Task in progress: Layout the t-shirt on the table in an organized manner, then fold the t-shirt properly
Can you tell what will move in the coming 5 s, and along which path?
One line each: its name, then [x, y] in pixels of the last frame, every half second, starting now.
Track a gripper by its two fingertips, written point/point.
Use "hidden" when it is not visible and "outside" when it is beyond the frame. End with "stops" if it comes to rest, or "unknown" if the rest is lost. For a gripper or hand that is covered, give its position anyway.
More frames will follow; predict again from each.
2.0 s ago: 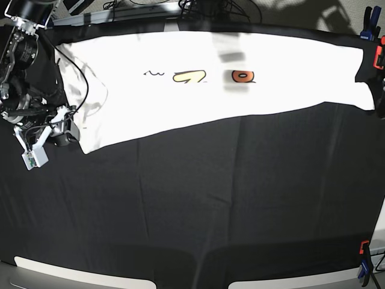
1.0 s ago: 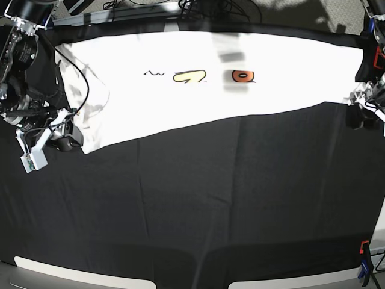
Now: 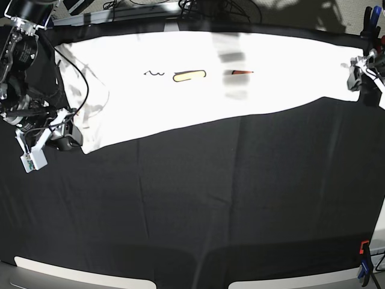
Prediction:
white printed t-shirt: [197, 81] [197, 81] [197, 81] [219, 87] [221, 88] [208, 87] [199, 86] stops
robot's left gripper: [358, 92]/[347, 90] [349, 78]/[340, 77] [341, 77]/[340, 77] [370, 109]/[368, 109] [373, 119]/[372, 119] [315, 111]/[313, 110] [262, 103]/[260, 103] [262, 109]/[247, 101] [297, 128]/[280, 121] [351, 121]/[336, 120] [348, 114]/[334, 113]

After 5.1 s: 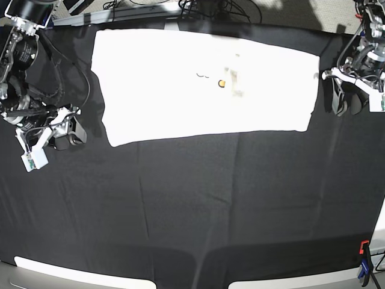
robot's right gripper: [79, 143]/[64, 147] [79, 143]/[64, 147] [79, 143]/[64, 147] [79, 143]/[64, 147] [82, 142]/[68, 146] stops

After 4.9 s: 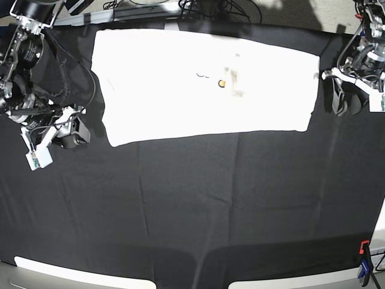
robot's right gripper: [82, 142]/[71, 145] [85, 114]/[74, 118] [90, 99]/[79, 103] [91, 91]/[81, 94] [91, 92]/[81, 94] [91, 91]/[81, 93] [92, 95]/[81, 97] [110, 83]/[99, 85] [106, 88]/[95, 90] [135, 85]/[125, 88] [124, 97]/[122, 98]

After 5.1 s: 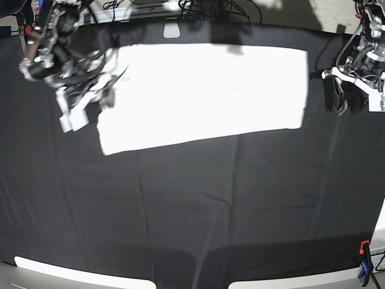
white printed t-shirt: [200, 93] [219, 99] [242, 100] [253, 99] [260, 100] [260, 103] [260, 106] [259, 112] [258, 121] [258, 129] [264, 125]
robot's left gripper: [348, 113]/[334, 113] [349, 112]/[335, 111] [349, 112]/[335, 111] [349, 111]/[335, 110] [349, 119]/[339, 118] [284, 79]/[283, 78] [267, 54]/[266, 54] [285, 106]/[285, 106] [288, 118]/[287, 118] [309, 111]/[308, 111] [315, 137]/[315, 137]
robot's right gripper: [111, 106]/[110, 106] [182, 111]/[180, 112] [270, 116]/[269, 117] [330, 95]/[319, 110] [269, 154]/[255, 166] [232, 162]/[232, 162] [220, 151]/[219, 151] [212, 111]/[211, 111] [211, 115]/[210, 115] [199, 150]/[199, 151] [229, 118]/[229, 118]

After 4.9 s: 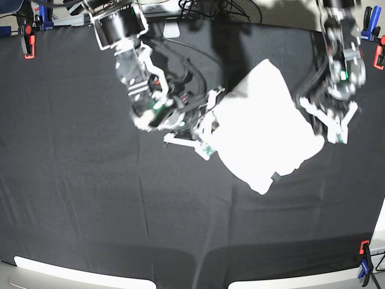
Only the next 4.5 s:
white printed t-shirt: [263, 127] [265, 111] stops
robot's left gripper: [314, 135]/[314, 135] [307, 137]/[307, 137] [321, 104]/[321, 104] [318, 63]/[318, 63] [309, 37]/[309, 37] [306, 12]/[306, 12] outside outside [287, 2]/[282, 3] [275, 0]/[270, 2]
robot's right gripper: [226, 124]/[226, 124] [238, 90]/[237, 91] [187, 96]/[186, 96] [140, 59]/[139, 59] [126, 31]/[126, 31] outside outside outside outside/[144, 3] [155, 3]/[148, 6]

